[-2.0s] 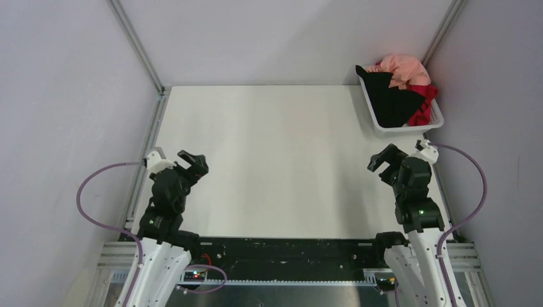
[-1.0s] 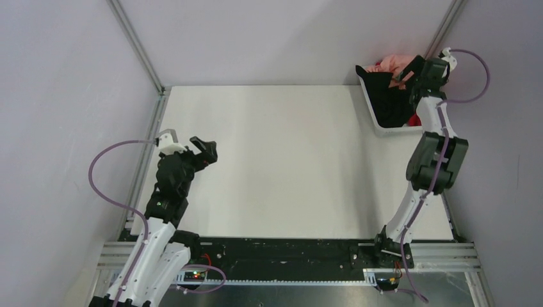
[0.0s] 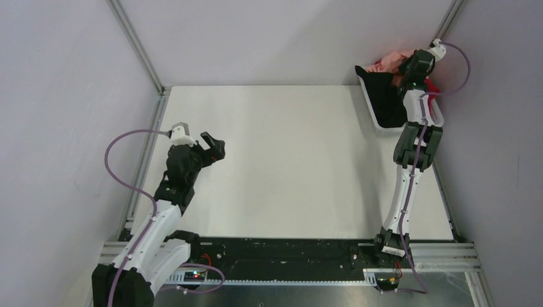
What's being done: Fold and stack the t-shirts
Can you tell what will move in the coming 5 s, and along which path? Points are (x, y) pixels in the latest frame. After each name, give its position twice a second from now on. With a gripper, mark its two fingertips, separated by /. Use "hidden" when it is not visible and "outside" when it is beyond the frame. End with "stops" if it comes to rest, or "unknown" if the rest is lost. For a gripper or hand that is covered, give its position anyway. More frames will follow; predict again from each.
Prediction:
salmon pink t-shirt: (402, 66) (380, 42) (351, 39) (380, 64) (389, 86) (348, 121) (307, 155) (289, 171) (292, 170) stops
red t-shirt: (421, 99) (409, 65) (373, 48) (378, 77) (382, 95) (384, 94) stops
robot's left gripper: (202, 149)/(222, 141) (200, 143)/(220, 136) (196, 142)/(216, 136) (199, 146)/(219, 139) (200, 147)/(220, 140) (197, 150)/(217, 142) (195, 163)/(212, 152) (223, 187)/(242, 179) (234, 207)/(253, 201) (251, 203)/(251, 203) (251, 193)/(251, 193)
robot's right gripper: (406, 60)/(406, 60) outside outside outside (420, 16)/(420, 16) outside (318, 115)/(329, 116) (339, 144)/(364, 150) (348, 159)/(370, 169) (349, 160)/(370, 171) (342, 157)/(361, 167)

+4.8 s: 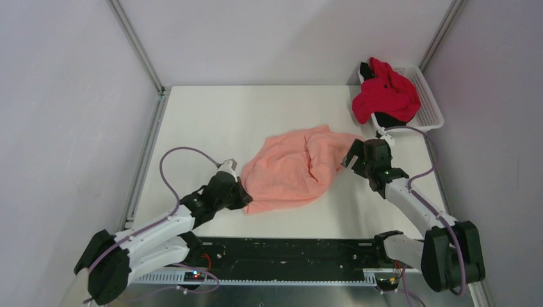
salmon pink t-shirt: (294, 169) (294, 166) (298, 152) (279, 133) (271, 119) (290, 157) (285, 158) stops
robot's left gripper: (251, 198)/(251, 198) (250, 186)/(250, 186) (219, 142)/(219, 142) (191, 109)/(191, 109) (176, 79)/(176, 79) (202, 159)/(202, 159) (209, 159)/(209, 159) stops
robot's right gripper: (345, 159)/(366, 169) (346, 155)/(348, 156) (356, 118)/(356, 118) (366, 101)/(366, 101) (359, 75)/(359, 75) (346, 147)/(346, 147) (332, 136)/(355, 139) (321, 195)/(344, 198) (306, 192)/(322, 194) (316, 190)/(318, 190) (322, 190)/(322, 190)

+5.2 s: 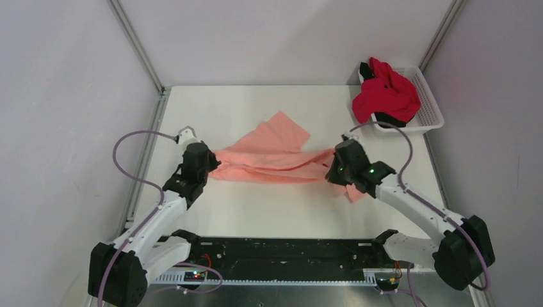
salmon pink t-shirt: (279, 156) (295, 134) (254, 90) (255, 133) (276, 125) (269, 92) (273, 117) (274, 134) stops
robot's left gripper: (212, 154)/(212, 154) (195, 86)/(195, 86) (163, 59)/(163, 59) (140, 82)/(140, 82) (185, 51)/(185, 51) (181, 52)/(181, 52) (215, 143)/(215, 143) (209, 192)/(227, 180) (209, 183)/(227, 170) (222, 164)/(240, 153) (208, 201)/(224, 189)
robot's right gripper: (327, 177)/(328, 177) (345, 105)/(345, 105) (355, 72)/(355, 72) (373, 88)/(373, 88) (354, 71)/(354, 71) (348, 69)/(348, 69) (333, 141)/(333, 141) (338, 186)/(360, 190) (338, 169)/(362, 175) (322, 170)/(345, 173) (317, 170)/(341, 170)

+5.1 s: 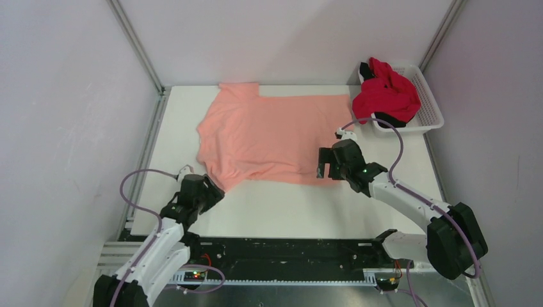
robot's left gripper: (210, 202)/(222, 192) (224, 176)/(224, 176) (220, 165)/(235, 157) (211, 195)/(227, 187) (225, 179)/(225, 179) (239, 139)/(240, 138) (224, 137)/(246, 130) (232, 143)/(251, 142) (235, 140)/(249, 142) (240, 137)/(240, 137) (238, 140)/(238, 140)
robot's right gripper: (319, 169)/(342, 170) (333, 172)/(356, 177) (337, 171)/(360, 177) stops

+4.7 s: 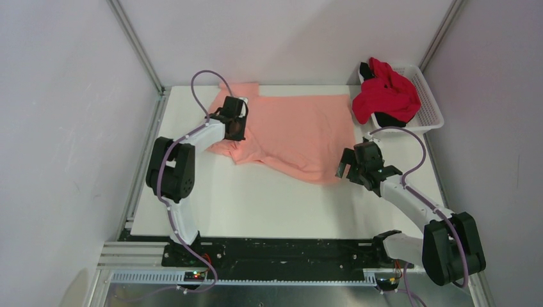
salmon pink t-shirt: (278, 133) (277, 133) (274, 138) (270, 142) (270, 145) (272, 146) (273, 148) (271, 150) (271, 150) (269, 148) (266, 146)
robot's left gripper: (239, 138)/(239, 138) (232, 151)/(232, 151) (217, 174)/(217, 174) (211, 205)/(211, 205) (195, 197)/(214, 180) (226, 174)/(246, 164) (224, 175)/(244, 165) (214, 175)/(234, 164) stops
robot's right gripper: (339, 172)/(362, 179) (339, 172)/(362, 179) (337, 173)/(359, 180) (340, 176)/(363, 184) (340, 169)/(360, 179) (349, 169)/(351, 170) (352, 177)/(371, 177) (356, 171)/(379, 181) (341, 183)/(356, 193) (345, 171)/(345, 171) (325, 138)/(334, 142)

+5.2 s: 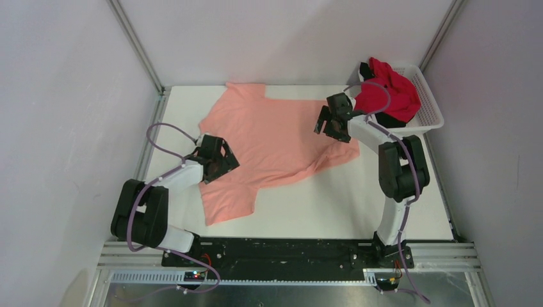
salmon pink t-shirt: (266, 145) (266, 145) (266, 145) (266, 145) (266, 145) (266, 145) (269, 147) (277, 154) stops
robot's left gripper: (216, 176)/(235, 165) (216, 177)/(235, 166) (216, 176)/(236, 166) (216, 176)/(236, 166) (217, 176)/(237, 166) (218, 175)/(237, 165) (216, 176)/(236, 165) (212, 177)/(232, 167) (217, 163)/(237, 152) (214, 170)/(233, 158) (205, 167)/(225, 155)
robot's right gripper: (320, 132)/(339, 139) (329, 143)/(345, 148) (329, 146)/(343, 150) (332, 143)/(344, 147) (325, 149)/(336, 151) (332, 151)/(333, 151) (346, 164)/(346, 164) (355, 193)/(380, 199) (329, 158)/(351, 166) (327, 151)/(347, 160) (331, 147)/(351, 157)

